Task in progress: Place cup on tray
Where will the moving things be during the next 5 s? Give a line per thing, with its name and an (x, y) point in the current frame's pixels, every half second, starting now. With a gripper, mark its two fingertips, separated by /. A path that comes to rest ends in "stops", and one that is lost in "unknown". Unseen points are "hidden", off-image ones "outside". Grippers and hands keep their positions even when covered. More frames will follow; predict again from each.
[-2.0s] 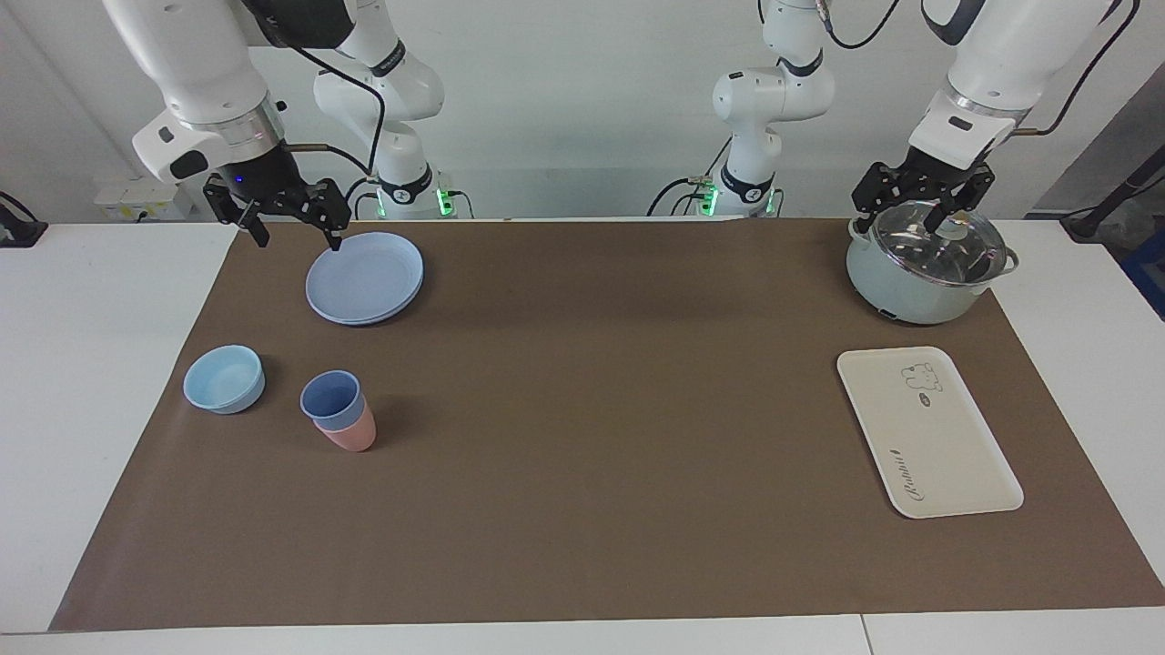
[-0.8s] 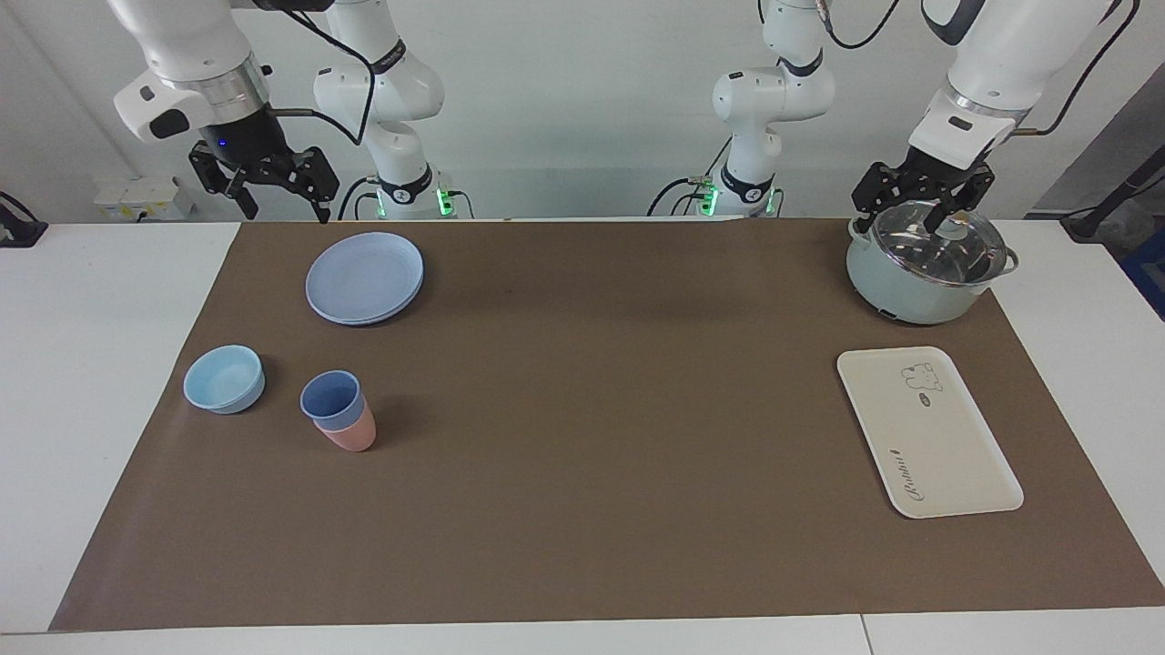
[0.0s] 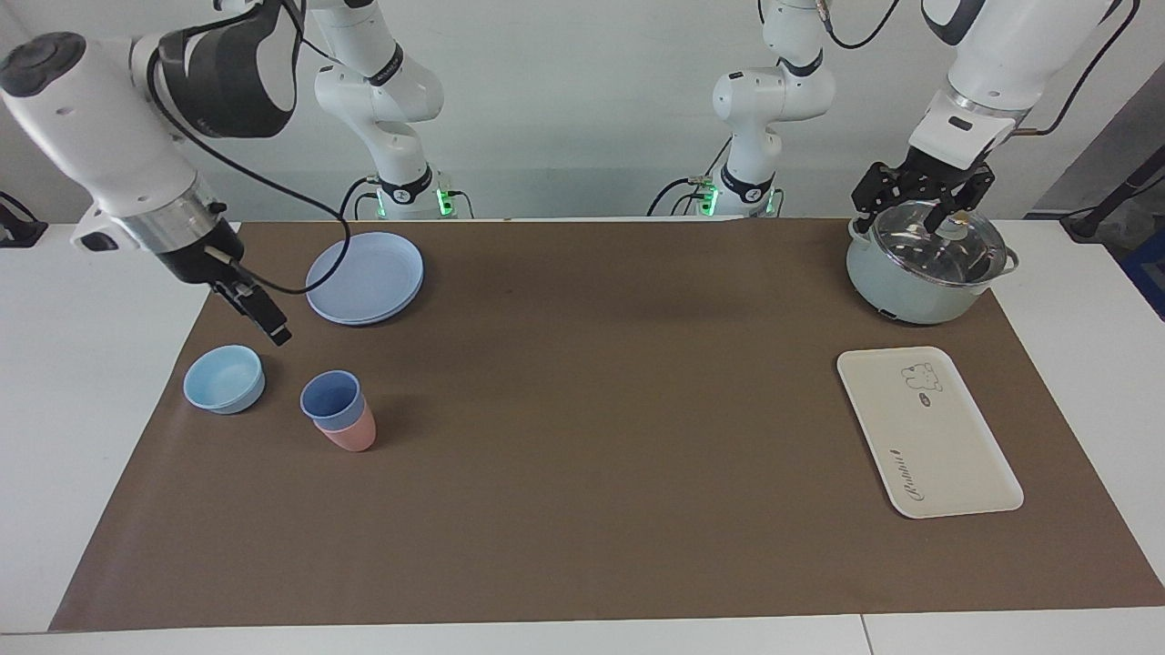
blue cup: (337, 406) (337, 406) (337, 406) (337, 406) (341, 406) (415, 378) (493, 343) (545, 335) (557, 334) (568, 333) (567, 333)
pink cup: (344, 420) (344, 420) (344, 420) (344, 420) (347, 420) (417, 392) (492, 361) (543, 355) (554, 355) stops
robot's left gripper: (866, 228)/(929, 227) (866, 228)/(929, 227) (866, 228)/(929, 227) (866, 228)/(929, 227) (866, 228)/(929, 227) (866, 228)/(929, 227) (866, 228)/(929, 227) (844, 230)/(906, 230) (662, 266)/(712, 268) (604, 291)/(644, 295) (585, 327)/(611, 329)
robot's right gripper: (249, 312)/(283, 340) (283, 401)/(291, 445) (285, 425)/(288, 471) (324, 417)/(326, 462) (347, 407)/(347, 451) (417, 378)/(424, 415) (488, 348)/(498, 384) (549, 340)/(557, 375) stops

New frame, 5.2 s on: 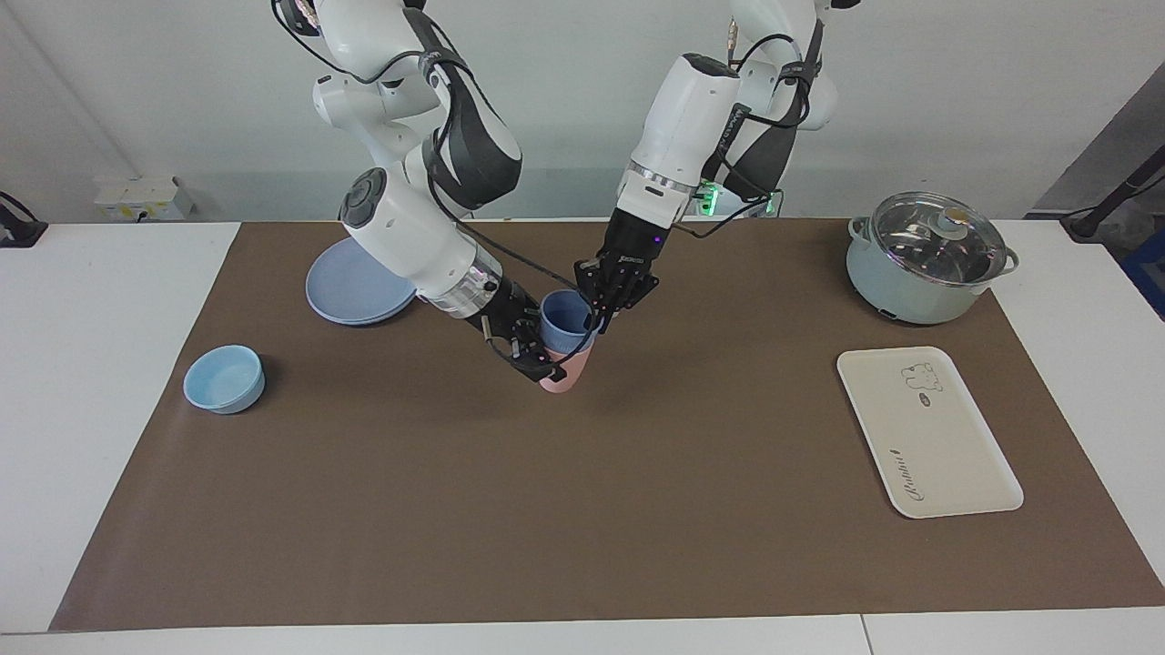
blue cup: (566, 333) (566, 322) (698, 260) (907, 311) (947, 372) (929, 392) stops
pink cup: (562, 355) (555, 358) (552, 358) (486, 378) (376, 401) (332, 414) (325, 416) stops
robot's left gripper: (590, 330)/(599, 331) (595, 316)/(598, 316) (723, 247)/(726, 247) (939, 302)/(942, 301) (976, 369)/(978, 368) (953, 389)/(959, 387) (940, 369)/(986, 364) (866, 303)/(924, 308) (785, 296)/(842, 298) (848, 265)/(909, 265) (872, 238)/(936, 240)
robot's right gripper: (553, 341)/(560, 377) (547, 345)/(553, 381) (543, 346)/(549, 383) (488, 366)/(482, 407) (383, 388)/(363, 430) (343, 402)/(322, 442) (343, 403)/(320, 442) (328, 395)/(300, 441) (305, 388)/(290, 432) (294, 387)/(292, 425) (268, 397)/(281, 428)

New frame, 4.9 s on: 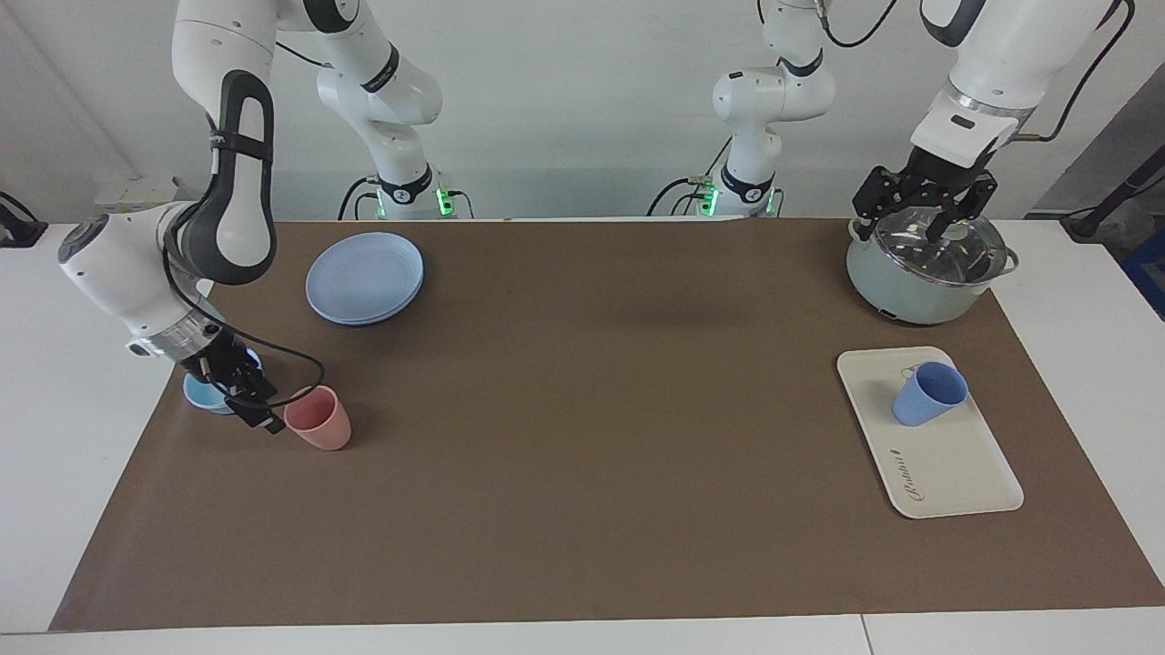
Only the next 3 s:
robot's left gripper: (868, 236)/(931, 238) (882, 261)/(945, 263) (876, 257)/(939, 260) (872, 253)/(935, 256) (873, 254)/(936, 257) (876, 267)/(940, 270) (875, 265)/(939, 268)
robot's right gripper: (272, 398)/(280, 429) (279, 386)/(306, 411) (312, 336)/(363, 352) (288, 273)/(347, 285) (267, 250)/(330, 264) (267, 250)/(330, 264) (270, 224)/(332, 239)

